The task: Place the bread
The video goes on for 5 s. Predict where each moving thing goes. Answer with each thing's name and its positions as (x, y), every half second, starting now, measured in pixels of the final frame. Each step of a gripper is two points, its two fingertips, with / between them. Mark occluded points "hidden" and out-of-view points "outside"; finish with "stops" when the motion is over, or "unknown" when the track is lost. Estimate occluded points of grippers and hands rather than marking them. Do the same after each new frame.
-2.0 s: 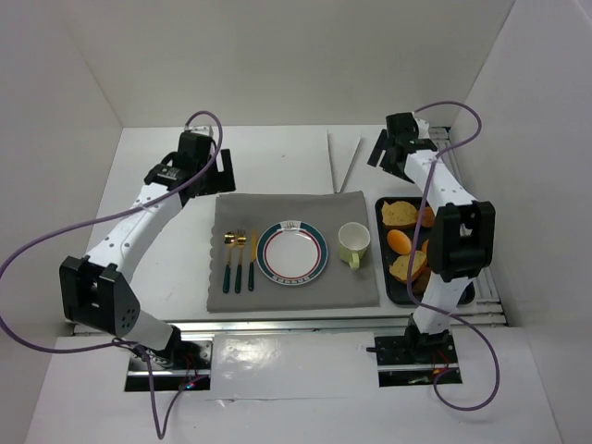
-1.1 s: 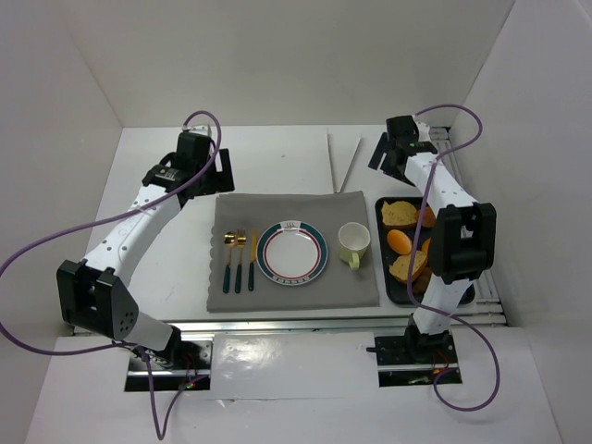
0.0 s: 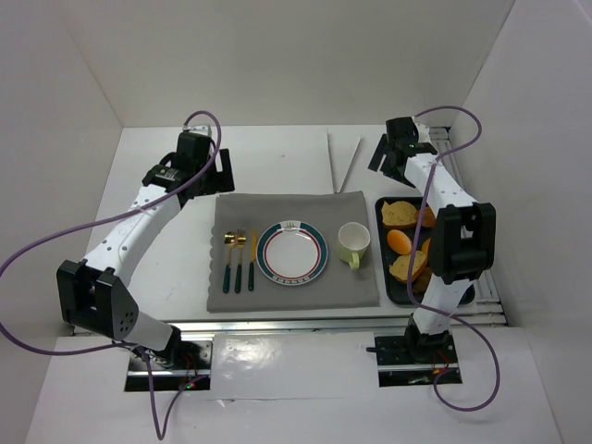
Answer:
metal tongs: (341, 164) (341, 164) (341, 164) (341, 164) (341, 164) (341, 160) (339, 150) (361, 139) (420, 210) (430, 213) (431, 211)
robot's left gripper: (198, 187)/(229, 183) (198, 187)/(229, 183) (198, 187)/(229, 183) (200, 188)/(230, 183) (200, 188)/(230, 183) (199, 190)/(230, 185) (198, 189)/(229, 184) (199, 195)/(229, 190) (205, 197)/(235, 192) (210, 201)/(239, 198) (215, 205)/(244, 202)
robot's right gripper: (379, 170)/(406, 182) (377, 170)/(404, 182) (374, 168)/(402, 178) (342, 138)/(370, 143) (327, 170)/(353, 171) (325, 171)/(350, 172) (334, 158)/(343, 158) (360, 143)/(371, 145) (415, 216)/(430, 224) (424, 220)/(441, 230) (418, 221)/(433, 230)

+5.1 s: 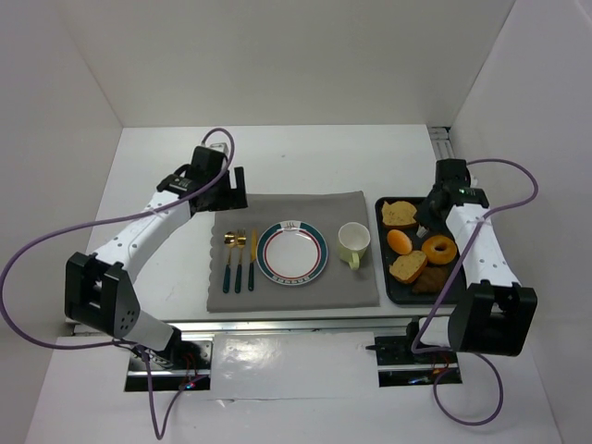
metal tongs: (431, 211) (395, 209) (322, 209) (308, 248) (331, 225) (398, 194) (423, 220) (421, 227) (429, 220) (408, 204) (356, 203)
flat orange-brown pastry: hidden hidden (291, 196) (283, 243) (284, 254) stops
yellow bread slice: (400, 214) (400, 214) (400, 214) (400, 214) (400, 214) (400, 214) (400, 214) (400, 214) (407, 202) (377, 185) (310, 193)
robot's left gripper: (217, 205)/(245, 203) (215, 202)/(245, 200) (194, 203)/(223, 194) (191, 206)/(220, 196) (191, 209)/(221, 199) (193, 209)/(222, 200) (195, 211)/(224, 201) (196, 211)/(225, 202) (197, 211)/(225, 202) (200, 212)/(228, 203) (203, 210)/(231, 201)
robot's right gripper: (421, 222)/(430, 228) (424, 203)/(431, 206) (322, 211)/(328, 210) (307, 256)/(321, 250) (305, 227)/(323, 220) (415, 209)/(432, 218) (418, 219)/(432, 230) (415, 227)/(427, 239) (425, 227)/(428, 230) (423, 200)/(427, 202) (343, 212)/(346, 212)

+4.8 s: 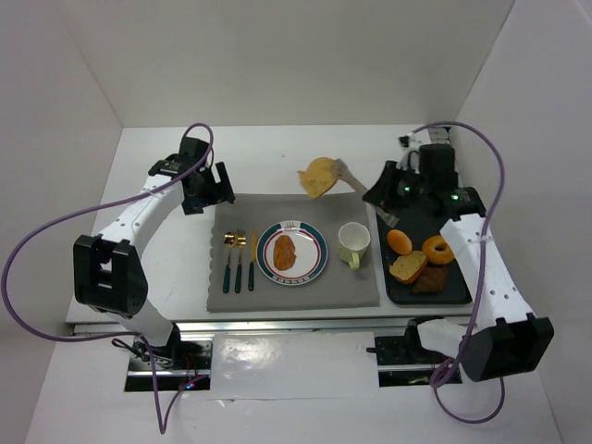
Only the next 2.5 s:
metal tongs: (365, 191) (339, 223) (340, 231) (353, 192) (357, 165) (352, 172)
yellow bread slice: (318, 177) (295, 222) (292, 233) stops
robot's right gripper: (365, 197)/(369, 198) (337, 228)/(341, 228) (330, 241)/(347, 237) (345, 198)/(364, 198) (361, 162)/(379, 165) (341, 154)/(368, 160)

